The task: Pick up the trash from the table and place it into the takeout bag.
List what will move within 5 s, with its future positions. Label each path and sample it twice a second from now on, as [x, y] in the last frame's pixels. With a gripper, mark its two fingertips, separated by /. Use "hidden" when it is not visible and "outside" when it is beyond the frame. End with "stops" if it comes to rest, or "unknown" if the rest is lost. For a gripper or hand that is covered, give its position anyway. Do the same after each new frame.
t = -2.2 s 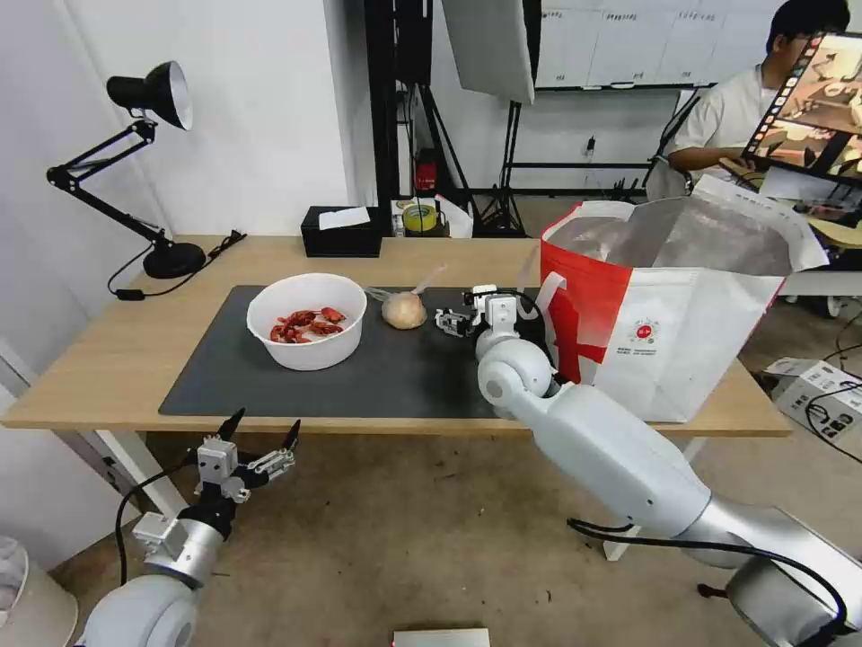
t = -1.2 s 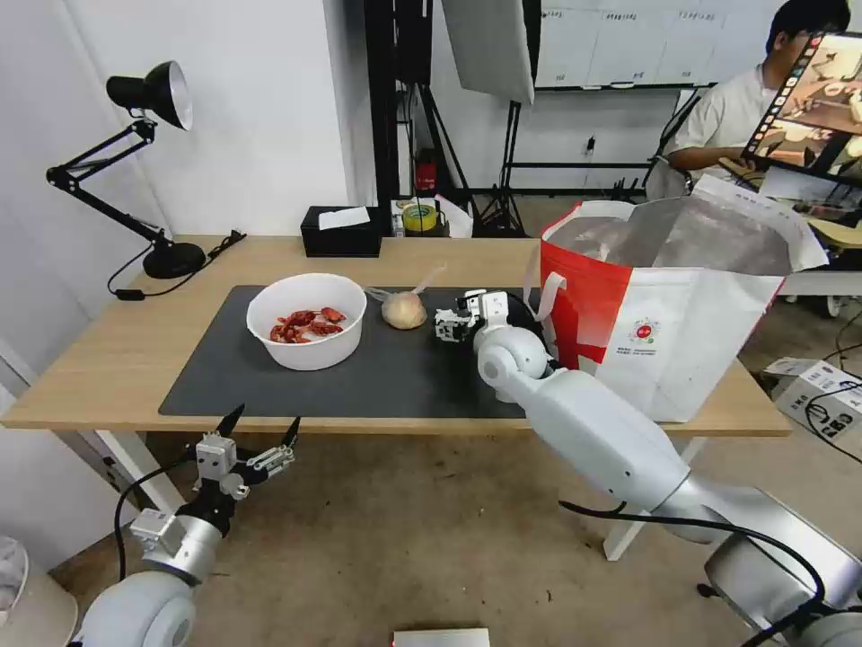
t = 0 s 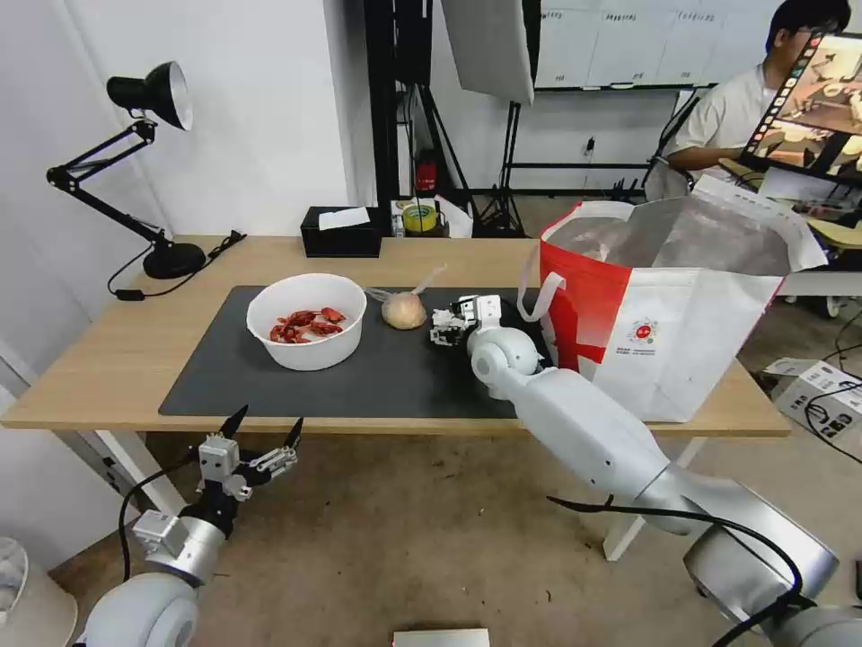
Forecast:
crumpled white tissue: [454, 318] [454, 318] [454, 318] [456, 315] [458, 298] [469, 265] [512, 223] [576, 176] [600, 181] [614, 197] hidden
robot's right gripper: [478, 325]/[436, 330] [476, 321]/[433, 325] [466, 320]/[445, 322] [455, 320]/[455, 320] [455, 307]/[455, 307] [469, 277]/[468, 277] [477, 223]/[477, 223] [567, 179]/[566, 179] [630, 186]/[628, 186] [649, 197]/[605, 194] [661, 208]/[588, 203]

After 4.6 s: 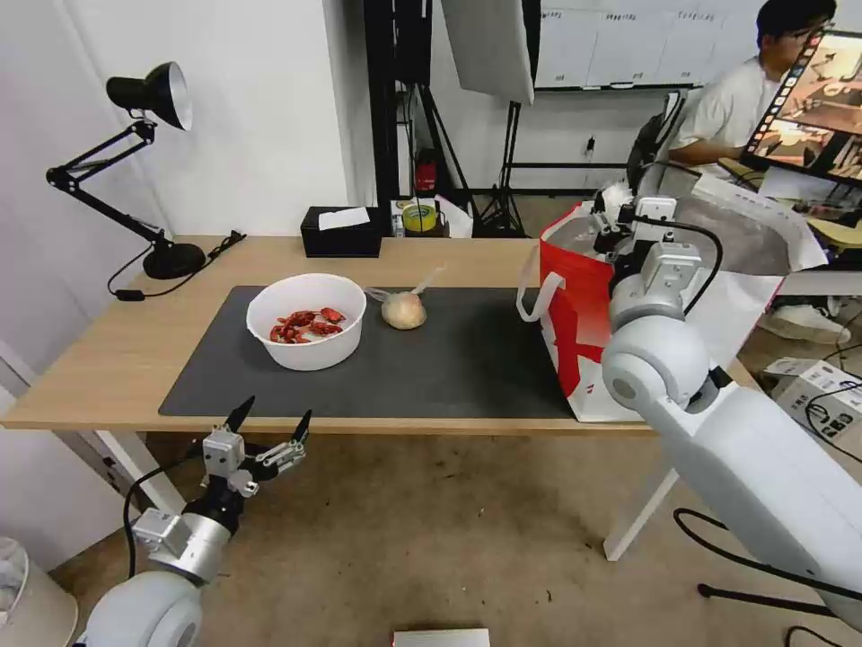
robot's left gripper: [252, 401]/[311, 413] [250, 398]/[310, 410] [251, 395]/[311, 408] [251, 394]/[311, 407] [256, 400]/[315, 412] [250, 417]/[309, 429] [247, 420]/[306, 431] [245, 422]/[304, 432] [241, 422]/[301, 431] stops
robot's right gripper: [651, 200]/[601, 197] [660, 205]/[586, 201] [589, 205]/[521, 212] [548, 293]/[489, 311] [571, 358]/[512, 373] [577, 431]/[518, 442] [570, 437]/[512, 448] [564, 440]/[507, 452] [548, 415]/[492, 430] [507, 363]/[454, 382] [469, 306]/[417, 321]

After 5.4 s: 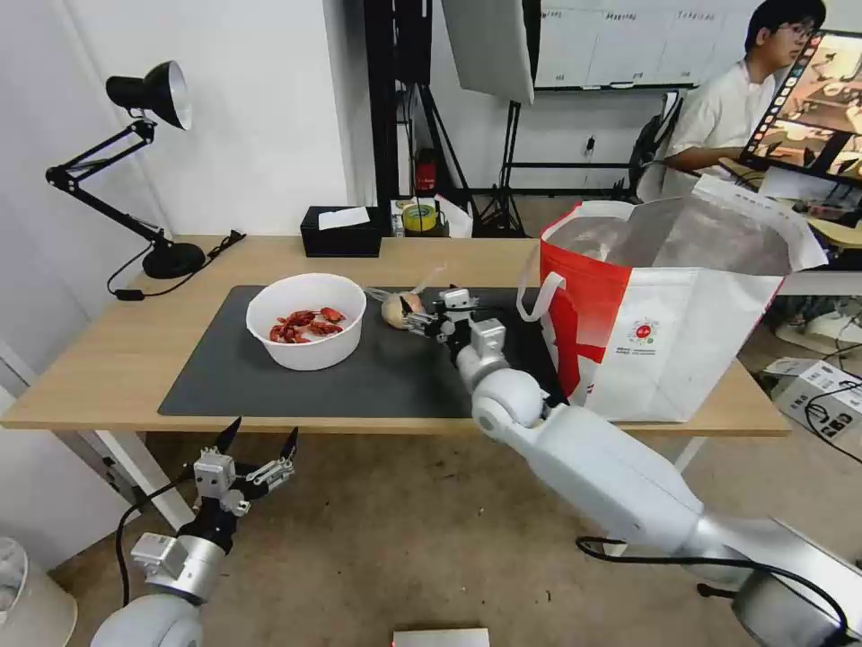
small knotted plastic bag of beige food: [404, 307] [404, 307] [403, 307] [401, 306] [422, 290] [458, 262] [495, 235] [576, 177] [640, 168] [634, 193] [633, 209]
robot's left gripper: [238, 422]/[297, 430] [241, 425]/[300, 435] [241, 427]/[300, 437] stops
robot's right gripper: [456, 287]/[406, 299] [427, 282]/[382, 294] [423, 293]/[381, 308] [421, 298]/[380, 314] [414, 308]/[391, 316] [421, 297]/[417, 299] [447, 278]/[442, 279] [573, 175]/[567, 176] [635, 175]/[629, 175] [642, 200]/[612, 199] [663, 204]/[593, 203]

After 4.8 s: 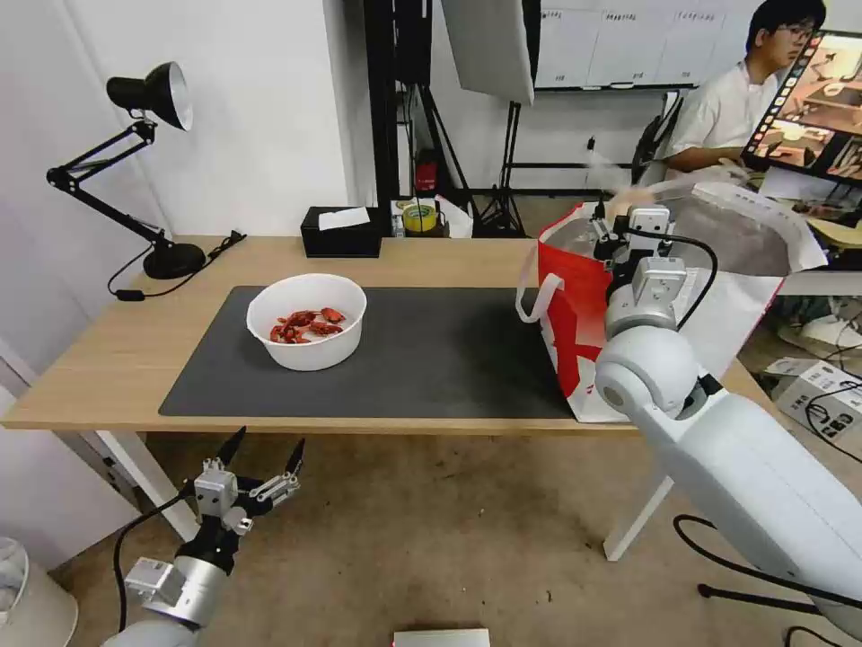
robot's left gripper: [243, 431]/[304, 442] [245, 428]/[306, 439] [244, 425]/[306, 436] [244, 424]/[305, 435] [245, 428]/[306, 440] [252, 433]/[312, 445] [249, 429]/[310, 440] [230, 359]/[291, 369] [209, 303]/[268, 311] [232, 293]/[283, 302] [234, 311]/[283, 314]
robot's right gripper: [655, 203]/[600, 202] [665, 205]/[590, 204] [612, 197]/[541, 202] [558, 281]/[495, 301] [570, 364]/[511, 382] [591, 437]/[533, 448] [598, 443]/[539, 454] stops

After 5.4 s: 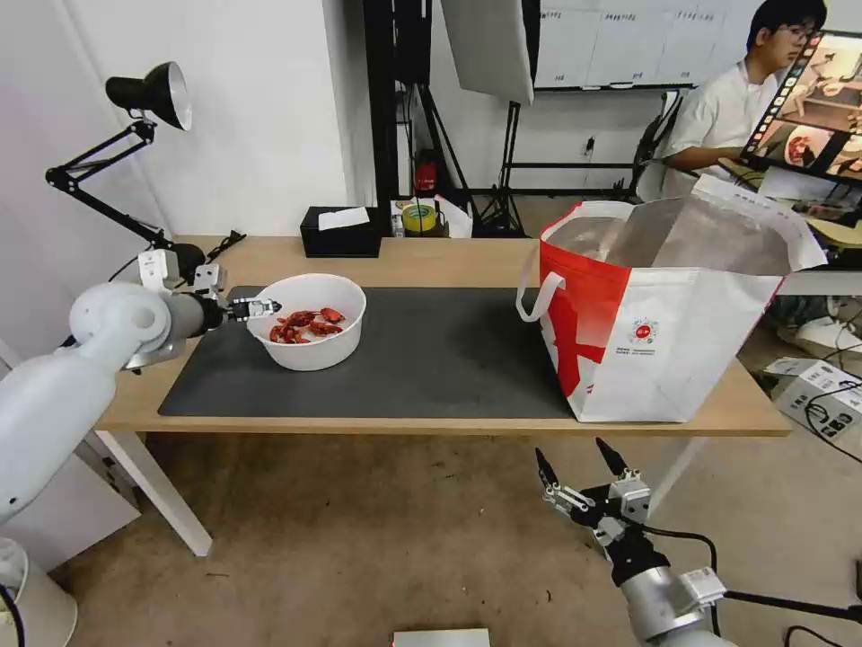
white bowl of crayfish shells: [307, 321] [307, 321] [307, 321] [307, 321] [308, 322] [337, 304] [372, 282] [427, 230] [491, 188] [556, 167] [601, 168]
robot's left gripper: [232, 314]/[280, 313] [232, 316]/[280, 308] [240, 327]/[287, 318] [247, 329]/[283, 321] [264, 330]/[273, 327] [278, 322]/[278, 322] [323, 275]/[324, 275] [375, 217]/[375, 217] [433, 189]/[433, 189] [487, 176]/[488, 176] [532, 184]/[533, 184]

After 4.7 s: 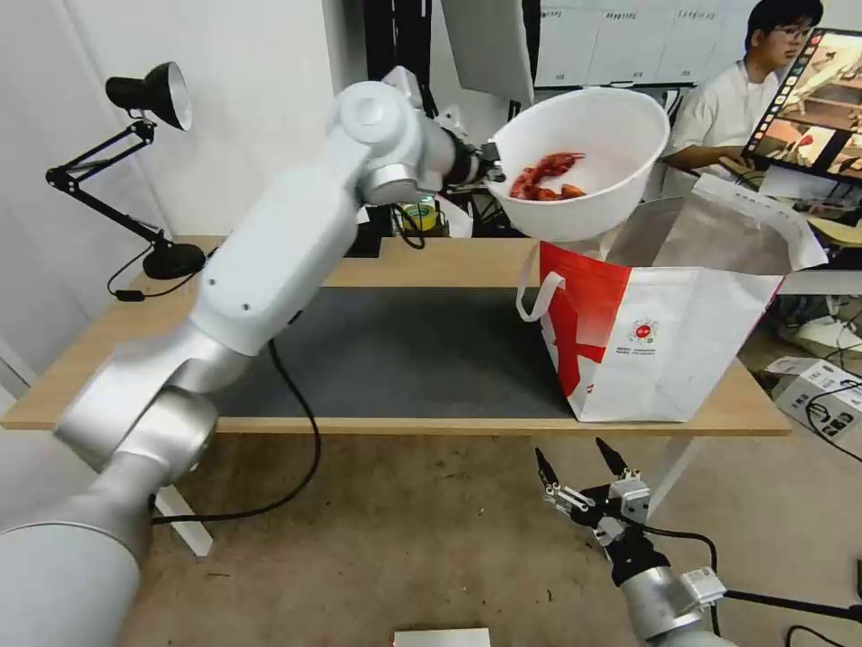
white bowl of crayfish shells: [578, 164] [616, 171] [624, 184] [629, 186] [637, 212] [652, 216] [622, 276] hidden hidden hidden hidden
robot's left gripper: [507, 178]/[507, 177] [546, 188]/[547, 188] [546, 197]/[547, 197] [555, 185]/[556, 185] [567, 192]/[567, 192] [579, 194]/[579, 194] [569, 211]/[604, 211] [543, 209]/[606, 207] [494, 206]/[553, 205] [417, 240]/[471, 238] [336, 270]/[387, 275]

